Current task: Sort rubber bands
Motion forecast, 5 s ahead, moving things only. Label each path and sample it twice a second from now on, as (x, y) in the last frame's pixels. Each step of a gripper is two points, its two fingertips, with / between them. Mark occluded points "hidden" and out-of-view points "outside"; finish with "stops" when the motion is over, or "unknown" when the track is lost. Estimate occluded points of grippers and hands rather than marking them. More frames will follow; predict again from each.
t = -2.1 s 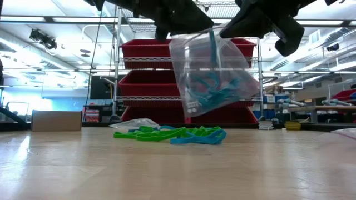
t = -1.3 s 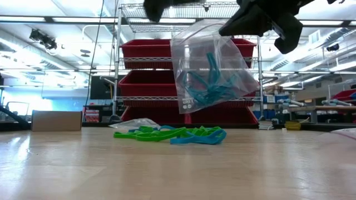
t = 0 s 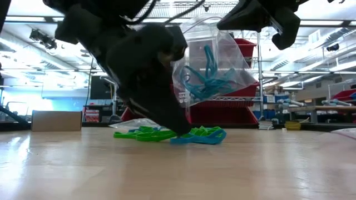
clear zip bag of blue bands: (211, 61) (210, 61) (210, 61) (209, 61) (209, 61) (209, 61) (209, 61) (209, 61) (210, 62) (210, 54) (213, 55)
blue rubber band: (210, 63) (210, 63) (210, 62) (210, 62) (210, 62) (210, 62) (210, 62) (212, 63) (212, 65) (209, 55) (214, 57)
blue rubber band: (198, 137) (198, 137) (199, 113) (207, 16) hidden (205, 4) (195, 19) (199, 81) (201, 81) (201, 72) (205, 74)
robot's left gripper: (184, 130)/(188, 129) (183, 155)/(186, 157) (186, 141)/(186, 141) outside outside outside (194, 9)/(194, 9) (191, 12)/(195, 9) outside (150, 59)/(155, 60) (143, 113)/(147, 115)

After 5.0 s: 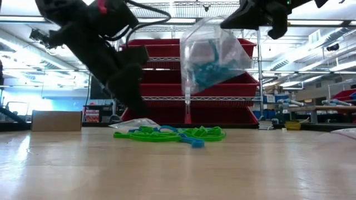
clear zip bag of blue bands: (213, 55) (214, 56) (213, 54) (215, 56) (217, 60) (219, 65) (222, 69) stops
blue rubber band: (214, 57) (214, 59) (214, 57) (214, 58) (218, 63) (223, 68) (228, 72) (231, 74) (230, 74) stops
blue rubber band: (205, 74) (206, 75) (205, 74) (207, 76) (211, 82) (214, 86) (217, 88) stops
blue rubber band: (144, 131) (144, 131) (144, 131) (148, 126) (165, 84) (187, 55) (206, 51) (212, 52) (213, 62) (216, 73) (216, 72)
robot's left gripper: (143, 113)/(147, 115) (151, 118)/(154, 118) (150, 133)/(152, 133) (159, 134)/(159, 134) (165, 89)/(165, 89) (197, 15)/(197, 15) (211, 22)/(211, 22) (214, 37)/(214, 37) (210, 35)/(213, 34) (187, 21)/(191, 19) (190, 83)/(195, 82)
robot's right gripper: (221, 26)/(221, 26) (222, 28)/(222, 28) (222, 27)/(222, 27) (222, 27)/(222, 27) (223, 27)/(223, 27) (232, 37)/(232, 37) (230, 35)/(230, 35) stops

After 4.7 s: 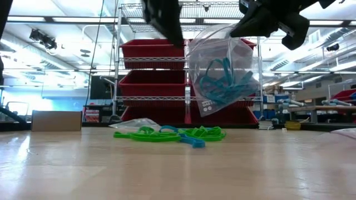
blue rubber band: (228, 74) (228, 73) (228, 72) (228, 72) (227, 70) (227, 69) (227, 68) (227, 67) (228, 68) (228, 69) (229, 71)
blue rubber band: (191, 141) (191, 141) (188, 141) (186, 141) (184, 142) (182, 142) (182, 142) (183, 142) (189, 134) (197, 92) (206, 50)
robot's left gripper: (178, 44)/(183, 44) (195, 92)/(197, 87) (199, 135)/(197, 135) (187, 152)/(184, 155) (190, 138)/(190, 138) (211, 50)/(211, 50) (181, 114)/(173, 117) (173, 138)/(165, 141) (174, 153)/(173, 153) (209, 61)/(209, 61) (201, 24)/(201, 24)

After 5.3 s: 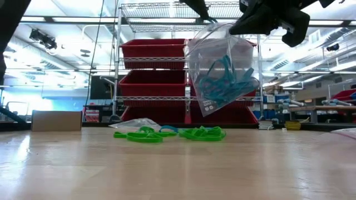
clear zip bag of blue bands: (221, 69) (221, 69) (224, 65) (228, 61) (232, 58) (234, 62) (234, 67) stops
blue rubber band: (229, 72) (229, 72) (231, 68) (234, 64) (237, 62) (240, 66) (239, 71) (240, 71) (241, 70) stops
blue rubber band: (218, 89) (218, 89) (221, 85) (225, 79) (229, 76) (231, 81) (231, 87) (231, 87) (232, 87) stops
blue rubber band: (217, 73) (217, 73) (221, 71) (225, 70) (229, 70) (231, 75) (231, 81) (231, 83) (232, 83) (234, 83) (235, 83)
blue rubber band: (211, 24) (208, 36) (219, 48) (233, 60) (244, 72) (248, 76) (248, 82) (249, 83) (251, 83) (253, 82) (255, 82)
blue rubber band: (169, 129) (169, 129) (169, 129) (169, 129) (169, 129) (169, 129) (172, 129) (161, 123) (154, 120) (156, 127) (157, 130)
green rubber band: (166, 134) (166, 134) (166, 134) (166, 134) (166, 133) (166, 132) (166, 133) (161, 129) (157, 127) (157, 129) (157, 131)
robot's left gripper: (206, 18)/(206, 18) (203, 30)/(203, 30) (204, 31)/(203, 32) (175, 41)/(173, 44) (181, 79)/(180, 81) (173, 126)/(172, 130) (173, 132)/(173, 133) (181, 110)/(181, 110) (152, 122)/(152, 122) (155, 125)/(155, 126) (165, 122)/(166, 122)
robot's right gripper: (230, 32)/(230, 32) (230, 32)/(230, 32) (230, 32)/(230, 32) (229, 34)/(229, 34) (243, 24)/(243, 24) (244, 29)/(244, 29) (241, 36)/(241, 36) (241, 36)/(241, 36) (243, 33)/(243, 33) stops

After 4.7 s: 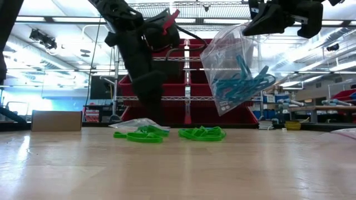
blue rubber band: (254, 82) (255, 82) (261, 81) (257, 81) (253, 82) (251, 82) (254, 82) (252, 82) (253, 81) (254, 80) (255, 78)
blue rubber band: (157, 130) (157, 130) (157, 127) (188, 40) (213, 28) (222, 34) (227, 67) (228, 88) (228, 87) stops
robot's left gripper: (161, 122)/(162, 123) (165, 129)/(166, 129) (164, 136)/(164, 137) (190, 57)/(190, 57) (223, 13)/(223, 13) (230, 25)/(232, 24) (224, 35)/(228, 29) (193, 32)/(196, 29) (180, 77)/(185, 75) (176, 116)/(184, 115) (178, 127)/(186, 126)

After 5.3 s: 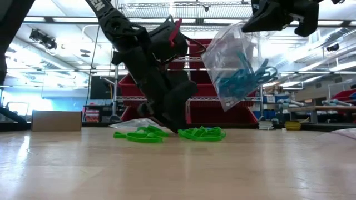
clear zip bag of blue bands: (238, 66) (245, 67) (245, 68) stops
blue rubber band: (245, 67) (252, 63) (253, 65) (253, 68) (253, 70) (249, 69) (251, 69) (254, 70) (251, 70) stops
blue rubber band: (238, 84) (243, 83) (244, 85) (244, 87) (243, 89) (238, 88) (240, 88) (244, 88) (241, 88) stops
blue rubber band: (238, 79) (245, 78) (245, 80) (246, 82) (244, 84) (241, 83) (242, 83) (246, 83) (243, 83) stops
blue rubber band: (257, 76) (266, 72) (266, 76) (266, 80) (265, 82) (260, 83) (262, 82) (266, 82) (263, 82) stops
blue rubber band: (233, 86) (238, 85) (238, 87) (239, 90) (237, 91) (233, 89) (235, 90) (239, 91) (236, 90) stops
blue rubber band: (187, 131) (189, 131) (201, 82) (213, 33) (219, 22) (222, 39) (231, 56) (243, 78) (240, 79) stops
robot's left gripper: (178, 136)/(185, 136) (192, 133)/(192, 133) (197, 85)/(197, 85) (209, 27)/(209, 27) (218, 9)/(218, 9) (219, 31)/(220, 31) (222, 26)/(226, 27) (205, 19)/(210, 20) (200, 70)/(206, 73) (201, 106)/(206, 109) (190, 127)/(194, 128)
robot's right gripper: (242, 30)/(242, 30) (244, 29)/(244, 29) (244, 29)/(244, 29) (248, 30)/(248, 30) (249, 32)/(249, 32) (249, 32)/(249, 32) (249, 31)/(249, 31) (249, 32)/(249, 32) (249, 32)/(249, 32) (246, 36)/(246, 36) (246, 33)/(246, 33)

